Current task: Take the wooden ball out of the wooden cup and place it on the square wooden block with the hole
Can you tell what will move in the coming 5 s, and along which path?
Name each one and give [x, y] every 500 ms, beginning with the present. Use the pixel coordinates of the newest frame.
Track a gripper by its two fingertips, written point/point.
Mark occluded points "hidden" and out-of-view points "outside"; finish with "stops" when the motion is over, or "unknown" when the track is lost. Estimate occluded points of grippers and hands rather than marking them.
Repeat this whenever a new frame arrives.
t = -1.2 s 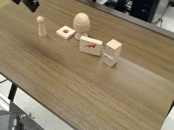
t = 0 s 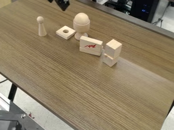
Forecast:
wooden ball: [82, 20] [82, 20] [82, 20] [82, 20] [81, 19] [80, 19] [71, 18] [62, 16] [53, 15] [55, 26] [59, 27]
black robot gripper: [51, 2]/[64, 11] [64, 5]/[77, 13] [71, 8]/[84, 16] [73, 11]/[85, 18] [74, 14]/[85, 21] [74, 16]/[83, 22] [65, 14]/[75, 21] [56, 13]/[66, 19] [47, 11]/[58, 18] [49, 22]/[60, 28] [52, 23]/[63, 30]

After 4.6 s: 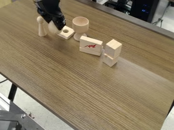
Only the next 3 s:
wooden ball: [56, 27] [60, 27] [62, 27] [64, 27] [64, 26] stops
black robot gripper: [49, 23]/[60, 30] [53, 23]/[64, 30] [56, 23]/[66, 30] [57, 23]/[67, 30] [57, 24]/[68, 31] [57, 26]/[69, 33] [57, 26]/[69, 34]

